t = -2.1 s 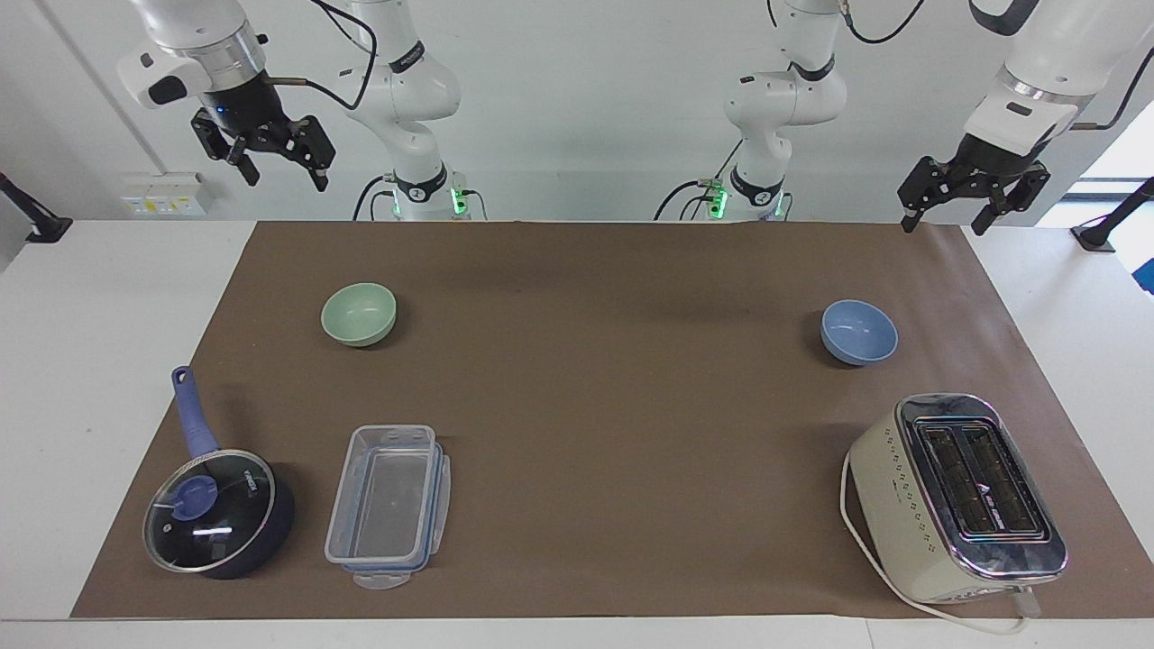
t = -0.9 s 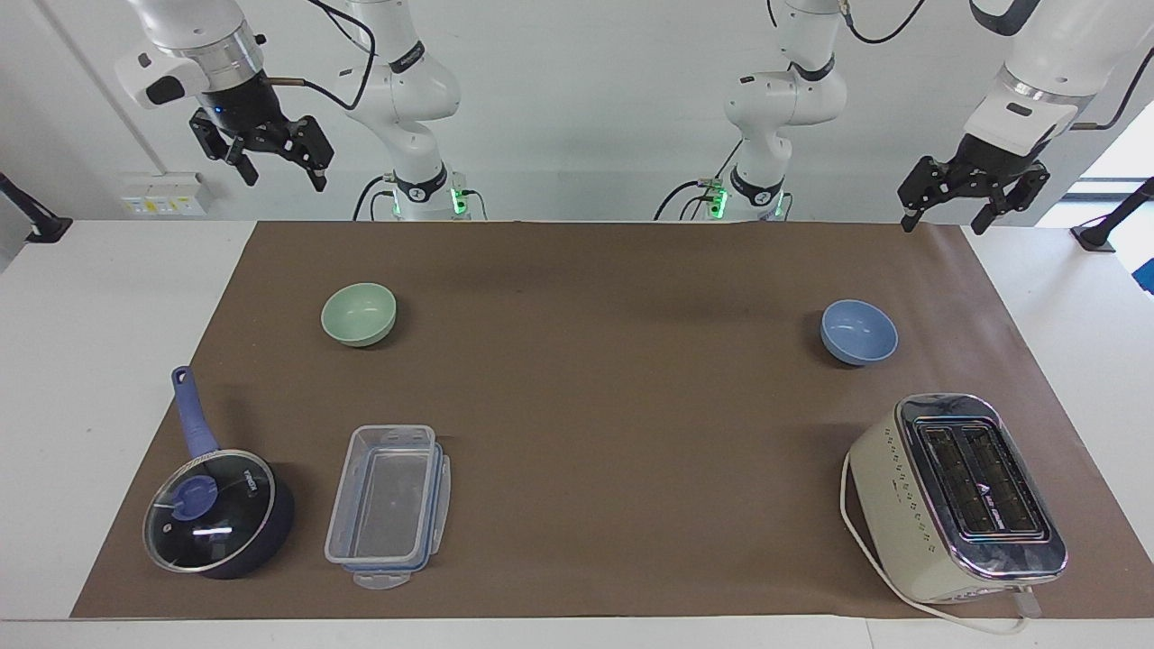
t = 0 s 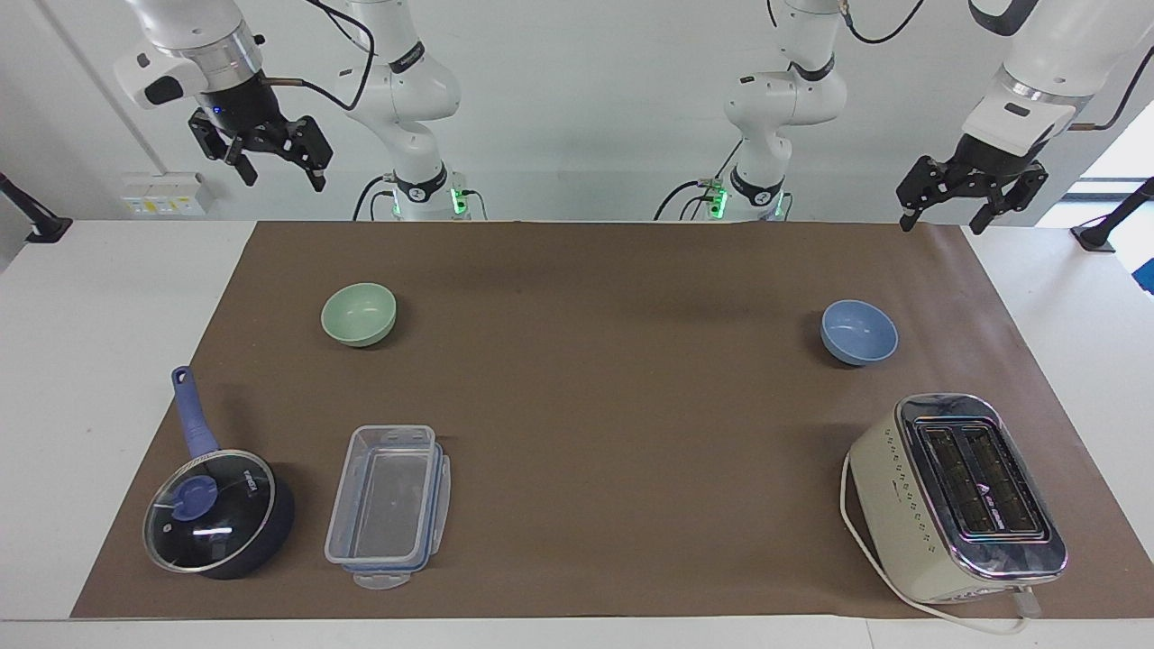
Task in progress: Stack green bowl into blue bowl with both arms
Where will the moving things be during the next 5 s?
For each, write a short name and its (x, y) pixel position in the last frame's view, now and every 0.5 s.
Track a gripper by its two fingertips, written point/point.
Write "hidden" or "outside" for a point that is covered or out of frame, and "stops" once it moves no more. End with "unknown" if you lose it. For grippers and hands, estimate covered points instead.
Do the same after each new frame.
blue bowl: (858, 334) (858, 334) (858, 334) (858, 334) (858, 334) (858, 334) (857, 331) (855, 327) (852, 319) (784, 307) (675, 300)
robot's left gripper: (909, 227)/(974, 229) (908, 227)/(973, 229) (907, 226)/(972, 229) (927, 229)/(988, 237) (913, 280)/(963, 291) (882, 308)/(925, 319) (874, 324)/(913, 333) (871, 332)/(887, 336) (875, 331)/(877, 331) (822, 315)/(824, 315) (682, 304)/(684, 304)

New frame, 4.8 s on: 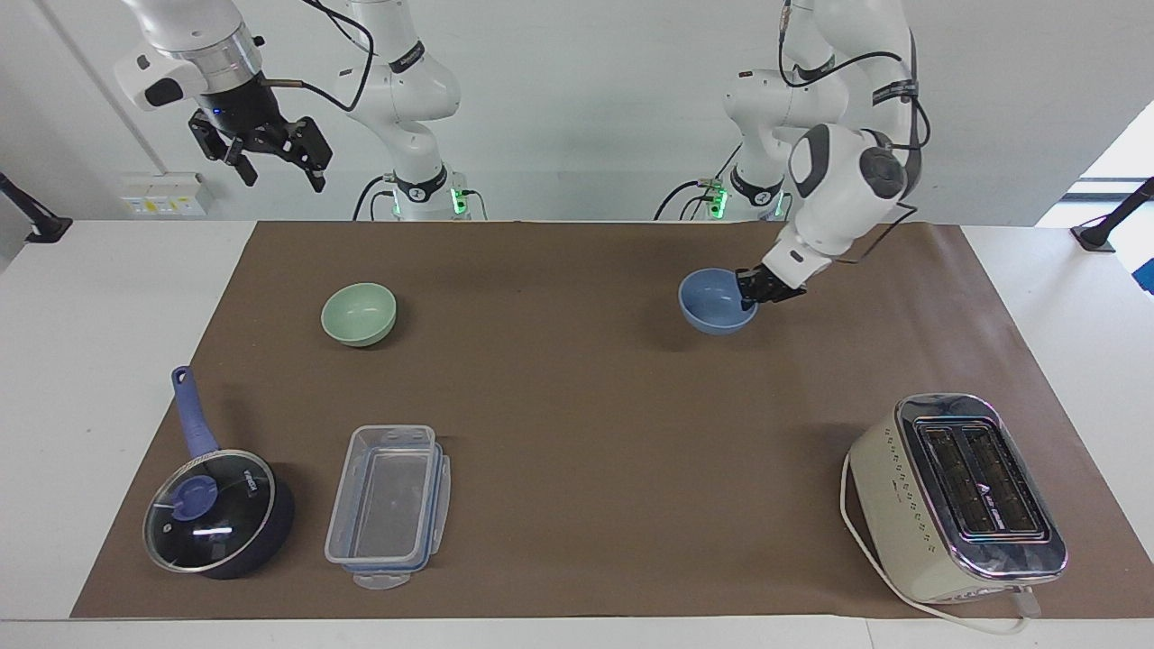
blue bowl: (718, 301) (633, 300) (610, 304) stops
green bowl: (359, 315) (359, 315) (359, 315) (359, 315) (359, 315) (359, 315) (359, 315) (359, 315) (359, 315) (359, 312) (360, 283)
robot's left gripper: (746, 309)/(748, 309) (650, 301)/(652, 301) (636, 307)/(638, 308) (628, 312)/(641, 313) (636, 305)/(679, 311) (738, 278)/(793, 288) (850, 259)/(912, 265) (909, 243)/(974, 248) (899, 238)/(964, 246) stops
robot's right gripper: (254, 181)/(318, 187) (254, 181)/(318, 187) (254, 181)/(317, 187) (254, 181)/(317, 187) (262, 200)/(324, 203) (289, 262)/(346, 257) (294, 305)/(344, 297) (303, 320)/(350, 311) (318, 322)/(340, 318) (325, 322)/(327, 321) (321, 292)/(324, 292)

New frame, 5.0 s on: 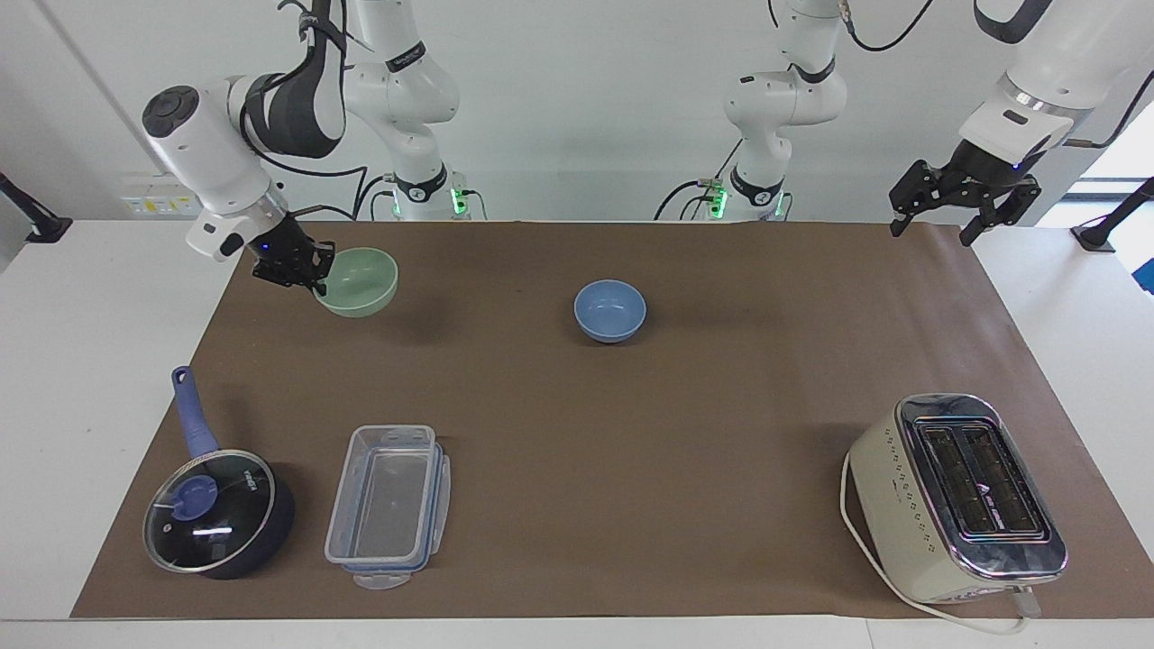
green bowl: (355, 283) (440, 284) (530, 286) (590, 288) (613, 291) stops
robot's right gripper: (319, 294)/(322, 293) (396, 288)/(398, 288) (506, 300)/(508, 300) (545, 288)/(548, 288) (584, 301)/(586, 300) stops

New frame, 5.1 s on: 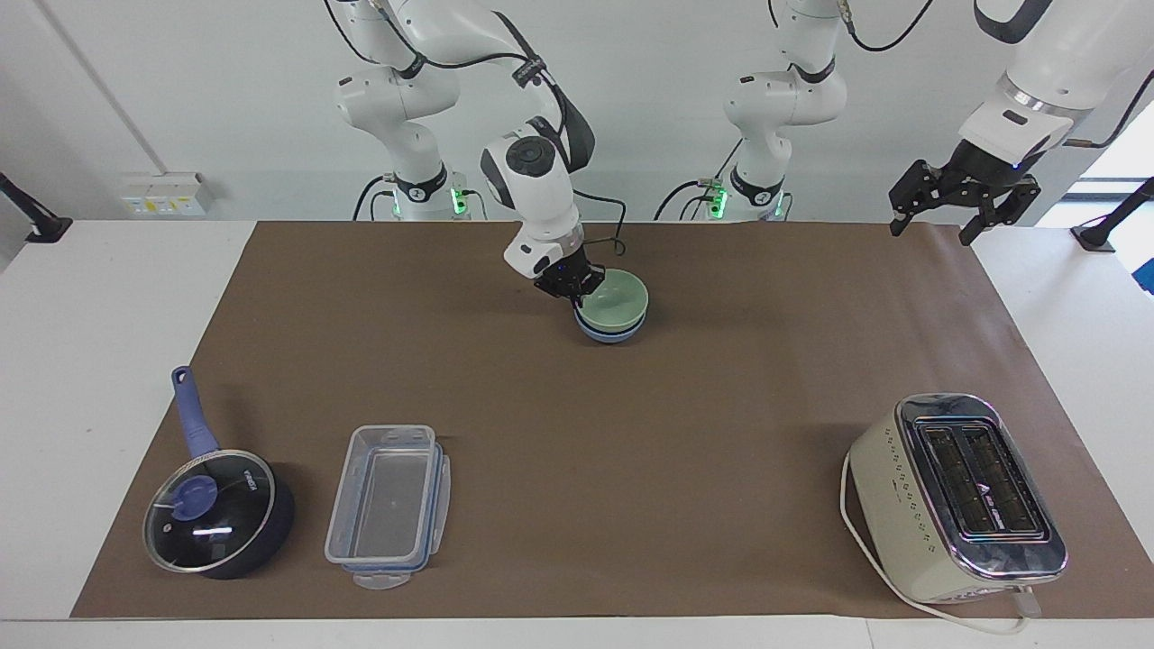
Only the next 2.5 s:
robot's right gripper: (577, 306)/(580, 306) (570, 307)/(589, 305) (519, 310)/(568, 308) (467, 292)/(522, 296) (404, 245)/(464, 255) (325, 206)/(382, 223)

